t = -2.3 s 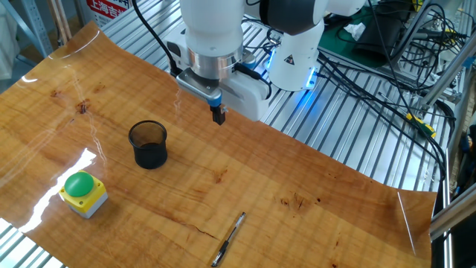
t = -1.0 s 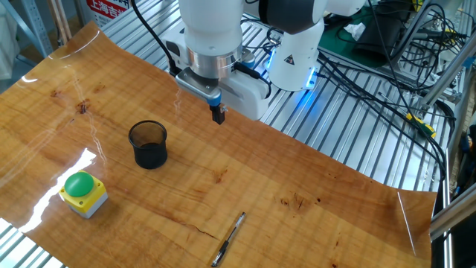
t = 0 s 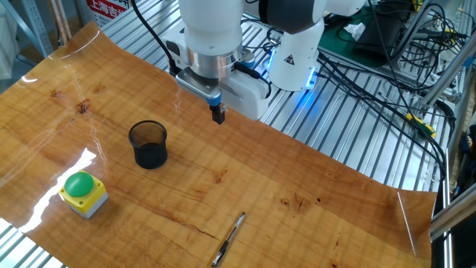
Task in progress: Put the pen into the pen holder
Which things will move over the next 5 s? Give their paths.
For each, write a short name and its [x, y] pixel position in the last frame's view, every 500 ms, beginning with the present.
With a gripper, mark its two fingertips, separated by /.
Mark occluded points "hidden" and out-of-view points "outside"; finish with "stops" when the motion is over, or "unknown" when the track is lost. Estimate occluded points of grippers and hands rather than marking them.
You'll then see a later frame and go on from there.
gripper: [219, 121]/[219, 121] [219, 120]/[219, 120] [220, 120]/[220, 120] [220, 120]/[220, 120] [220, 123]/[220, 123] [218, 128]/[218, 128] [213, 135]/[213, 135] [212, 142]/[212, 142] [210, 148]/[210, 148] [205, 157]/[205, 157] [212, 160]/[212, 160]

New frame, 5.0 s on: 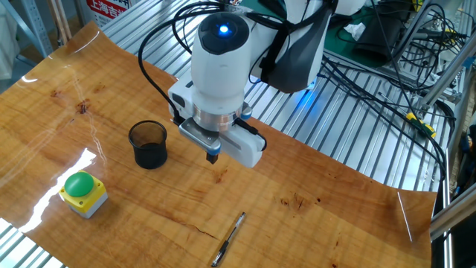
gripper: [212, 160]/[212, 160] [213, 161]/[213, 161] [213, 160]/[213, 160] [213, 166]/[213, 166] [213, 178]/[213, 178] [219, 189]/[219, 189] [228, 196]/[228, 196] [229, 196]/[229, 196] [234, 202]/[234, 202] [241, 218]/[241, 218] [238, 222]/[238, 222]

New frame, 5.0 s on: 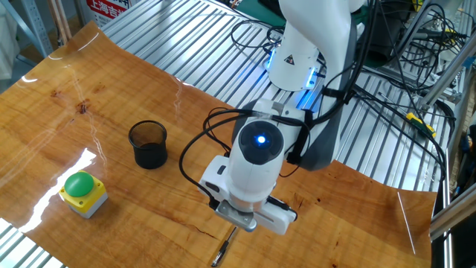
gripper: [238, 222]/[238, 222] [237, 224]/[237, 224] [237, 224]/[237, 224] [238, 224]/[238, 224] [238, 224]/[238, 224] [238, 224]/[238, 224] [228, 217]/[248, 230] [223, 217]/[253, 234] stops

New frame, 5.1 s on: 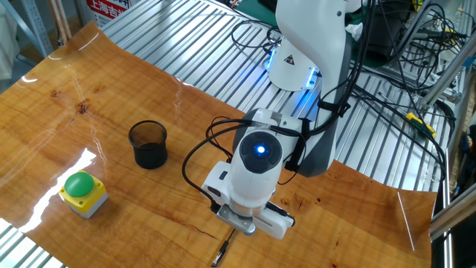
black and clear pen: [228, 240] [230, 240] [230, 240] [231, 240] [231, 236] [230, 227] [222, 207] [212, 186] [208, 180] [204, 166] [202, 158]
gripper: [224, 217]/[253, 234] [224, 217]/[253, 234] [224, 217]/[253, 234] [239, 225]/[239, 225] [240, 221]/[241, 222] [240, 213]/[241, 214] [237, 190]/[237, 191] [226, 173]/[226, 173] [223, 165]/[224, 166] [221, 155]/[222, 156] [220, 147]/[221, 148]

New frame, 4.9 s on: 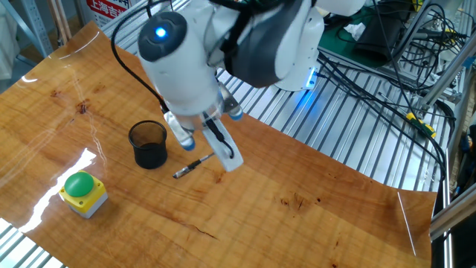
black and clear pen: [203, 159] [197, 152] [190, 151] [182, 148] [166, 145] [161, 144] [164, 143] [170, 140] [175, 138] [177, 137] [176, 132]
gripper: [221, 149]/[221, 150] [215, 143]/[215, 143] [209, 142]/[209, 142] [198, 138]/[199, 139] [182, 134]/[182, 135] [180, 135]/[181, 136] [183, 135]/[183, 135] [190, 132]/[190, 132] [194, 131]/[194, 132] [195, 132]/[195, 133] [192, 126]/[192, 126]

